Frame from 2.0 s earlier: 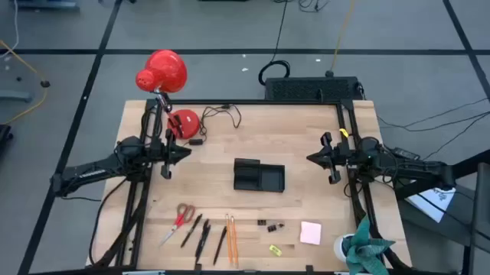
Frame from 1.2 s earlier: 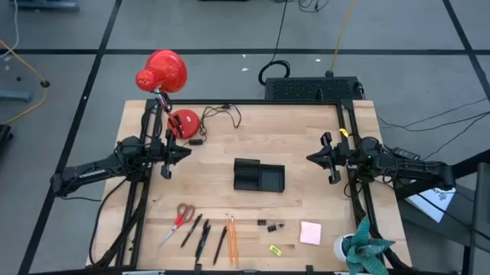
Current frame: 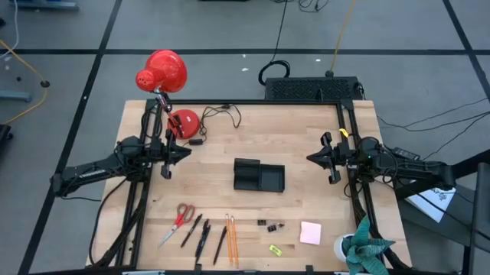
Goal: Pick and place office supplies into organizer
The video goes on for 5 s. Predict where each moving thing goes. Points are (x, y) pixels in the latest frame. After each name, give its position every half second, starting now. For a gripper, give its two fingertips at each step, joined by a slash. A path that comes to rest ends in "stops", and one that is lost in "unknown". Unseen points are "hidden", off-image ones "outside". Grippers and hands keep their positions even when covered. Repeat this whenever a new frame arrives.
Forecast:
robot's left gripper: (192, 151)/(192, 153) (192, 151)/(192, 153) (192, 151)/(192, 153) (192, 151)/(192, 153) (192, 151)/(192, 153) (191, 149)/(190, 151) (192, 152)/(192, 154) (189, 169)/(188, 171) (200, 165)/(200, 167) (209, 176)/(208, 179) (215, 189)/(214, 192)
robot's right gripper: (305, 160)/(305, 160) (305, 160)/(305, 160) (305, 160)/(305, 160) (305, 160)/(305, 160) (305, 160)/(305, 160) (306, 160)/(306, 159) (305, 157)/(305, 157) (304, 156)/(303, 156) (298, 165)/(298, 165) (293, 178)/(293, 178) (278, 192)/(278, 192)

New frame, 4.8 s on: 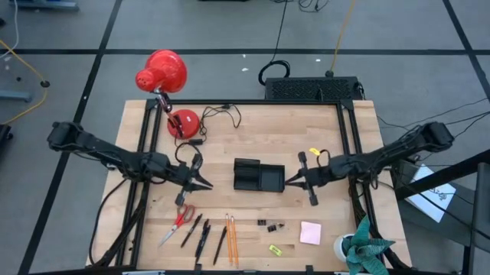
robot's right gripper: (283, 184)/(283, 184) (271, 196)/(271, 196) (269, 200)/(269, 200) (272, 211)/(272, 207) (281, 228)/(277, 217) (282, 231)/(279, 218) (281, 233)/(278, 221) (280, 228)/(278, 221) (279, 225)/(278, 224) (280, 228)/(277, 221) (276, 230)/(273, 222)

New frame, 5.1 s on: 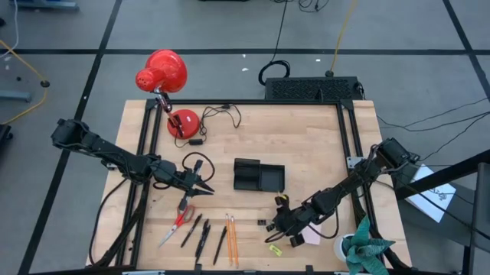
small black binder clip: hidden hidden hidden (265, 220) (258, 206) (252, 193) (247, 182) stops
robot's right gripper: (276, 230)/(274, 221) (275, 228)/(273, 221) (273, 223)/(272, 222) (270, 218)/(269, 217) (255, 199)/(255, 198) (248, 185)/(248, 184) (250, 180)/(250, 179) (251, 179)/(251, 178) (250, 176)/(251, 175) (249, 179)/(250, 175) (252, 168)/(253, 166)

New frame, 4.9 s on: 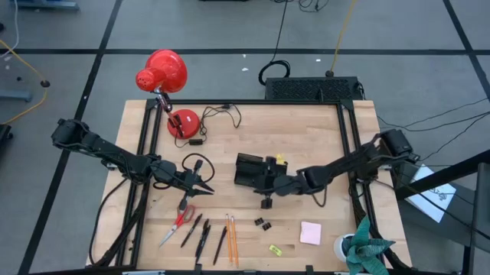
small black binder clip: (249, 179) (249, 179) (249, 180) (251, 186) stops
robot's right gripper: (248, 181)/(249, 176) (262, 148)/(262, 148) (260, 155)/(260, 155) (260, 162)/(260, 162) (261, 159)/(262, 159) (273, 201)/(271, 194) (267, 217)/(265, 209) (267, 226)/(264, 218) (267, 228)/(264, 220) (264, 228)/(262, 223) (262, 227)/(262, 227)

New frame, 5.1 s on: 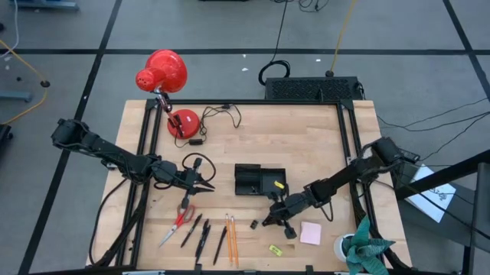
black binder clip: (266, 223) (255, 198) (245, 195) (244, 193) (242, 191) stops
black binder clip: (254, 225) (254, 225) (254, 225) (254, 225) (254, 225) (254, 225) (254, 225) (254, 225) (254, 225) (253, 222) (249, 215)
robot's right gripper: (263, 226)/(263, 225) (253, 199)/(253, 199) (242, 195)/(242, 195) (243, 190)/(243, 190) (245, 189)/(245, 189) (244, 191)/(245, 187) (246, 205)/(245, 198) (263, 230)/(259, 224) (257, 231)/(253, 224) (257, 228)/(253, 223) (254, 225)/(254, 225)

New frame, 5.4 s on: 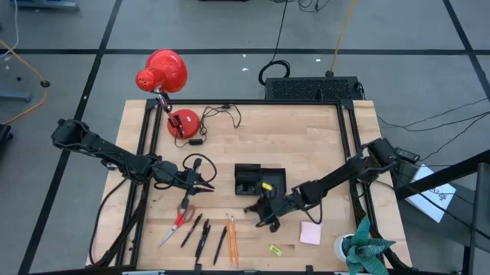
black binder clip: (247, 210) (248, 194) stops
robot's right gripper: (248, 209)/(248, 209) (249, 187)/(249, 187) (250, 185)/(250, 185) (250, 186)/(250, 184) (249, 189)/(249, 183) (266, 167)/(266, 167) (277, 151)/(277, 151) (276, 162)/(276, 162) (276, 166)/(276, 166) (273, 159)/(273, 159) (275, 185)/(275, 185)

